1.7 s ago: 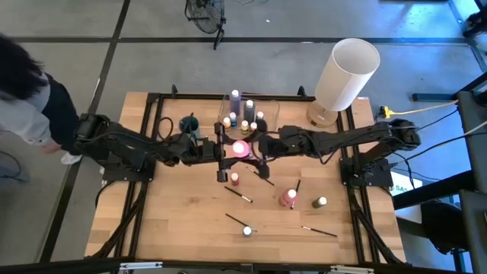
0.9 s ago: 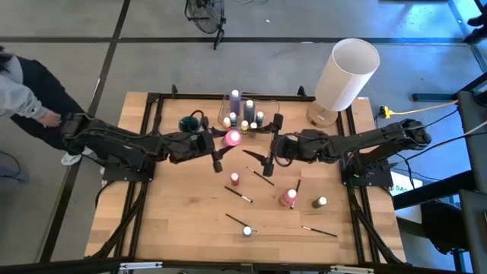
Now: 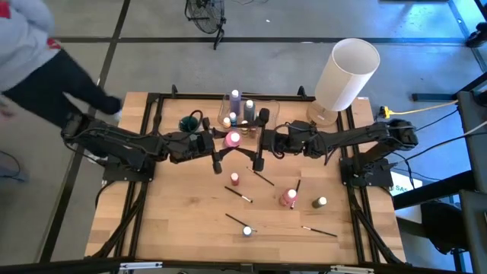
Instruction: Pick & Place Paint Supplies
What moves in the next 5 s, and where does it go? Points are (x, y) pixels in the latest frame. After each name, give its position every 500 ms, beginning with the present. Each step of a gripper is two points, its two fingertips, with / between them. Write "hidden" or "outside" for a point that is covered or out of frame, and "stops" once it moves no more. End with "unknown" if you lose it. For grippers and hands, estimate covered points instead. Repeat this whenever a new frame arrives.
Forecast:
large pink paint bottle: (232, 140) (232, 141) (232, 141) (231, 142) (239, 137) (262, 127) (283, 118) (278, 114) (275, 110) (273, 107) (271, 105)
robot's left gripper: (236, 134)/(239, 144) (237, 135)/(239, 145) (237, 135)/(239, 145) (237, 135)/(240, 145) (236, 133)/(240, 147) (230, 128)/(236, 142) (227, 130)/(232, 143) (225, 125)/(230, 137) stops
robot's right gripper: (231, 146)/(234, 126) (228, 147)/(230, 128) (228, 145)/(229, 133) (228, 142)/(229, 134) (229, 141)/(230, 133) (254, 124)/(258, 118) (300, 100)/(305, 95) (289, 109)/(293, 104) (271, 96)/(275, 92) (273, 90)/(278, 87) (269, 91)/(273, 88)

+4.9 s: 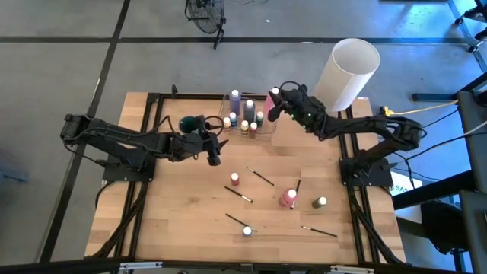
robot's left gripper: (224, 126)/(228, 139) (224, 127)/(229, 139) (224, 127)/(229, 139) (224, 128)/(229, 140) (224, 128)/(229, 140) (224, 128)/(229, 141) (225, 129)/(229, 142) (225, 130)/(229, 143) (229, 151)/(229, 164) (234, 171)/(231, 184) (245, 188)/(239, 200)
robot's right gripper: (270, 91)/(274, 87) (268, 94)/(273, 91) (267, 95)/(272, 92) (267, 96)/(271, 93) (266, 97)/(271, 94) (266, 99)/(270, 95) (265, 98)/(271, 94) (262, 98)/(268, 92) (260, 122)/(264, 114) (265, 150)/(267, 140) (284, 184)/(282, 172)

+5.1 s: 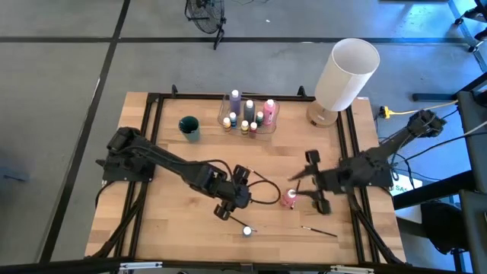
robot's left gripper: (248, 189)/(242, 201) (253, 194)/(249, 206) (254, 197)/(251, 209) (255, 197)/(252, 208) (253, 196)/(250, 205) (252, 198)/(251, 204) (251, 201)/(251, 202) (251, 201)/(251, 201) (267, 201)/(267, 201) (261, 184)/(261, 184) (236, 146)/(236, 146)
robot's right gripper: (291, 194)/(288, 182) (327, 238)/(319, 227) (333, 251)/(325, 240) (332, 252)/(324, 242) (330, 252)/(322, 242) (330, 251)/(321, 241) (329, 251)/(321, 241) (326, 248)/(319, 238) (326, 248)/(318, 238) (326, 248)/(319, 237) (317, 238)/(313, 227)

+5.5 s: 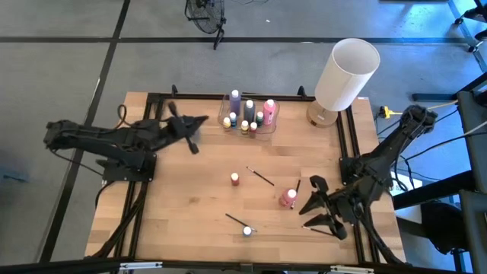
robot's left gripper: (208, 117)/(208, 117) (191, 109)/(191, 109) (188, 111)/(188, 111) (189, 113)/(189, 114) (187, 112)/(193, 117) (210, 125)/(213, 135) (236, 158)/(234, 169) (239, 167)/(238, 176) (238, 170)/(236, 180) (241, 172)/(235, 187) (243, 173)/(239, 188)

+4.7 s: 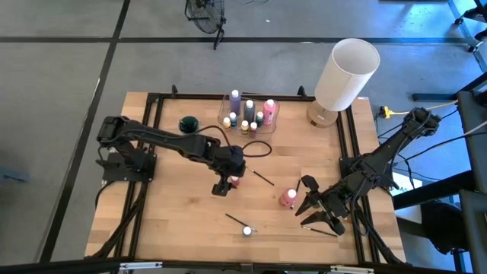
robot's left gripper: (241, 173)/(236, 188) (242, 171)/(239, 186) (238, 164)/(237, 179) (238, 163)/(237, 178) (238, 167)/(237, 182) (238, 169)/(237, 184) stops

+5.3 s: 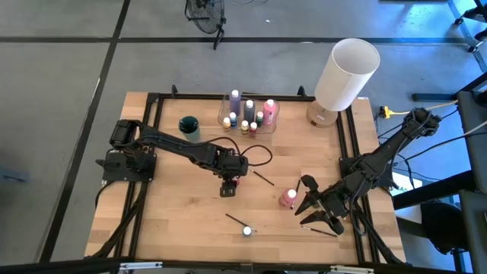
robot's left gripper: (236, 172)/(236, 183) (235, 174)/(236, 181) (236, 181)/(236, 188) (235, 168)/(235, 175) (232, 135)/(233, 141) (227, 98)/(229, 103) (226, 99)/(228, 104) (227, 96)/(229, 101) (227, 98)/(229, 103) (226, 102)/(228, 106) (227, 103)/(229, 108)
robot's right gripper: (300, 223)/(295, 215) (300, 223)/(295, 215) (298, 222)/(294, 213) (298, 221)/(294, 213) (298, 221)/(294, 213) (291, 210)/(287, 202) (280, 184)/(280, 175) (280, 178)/(280, 169) stops

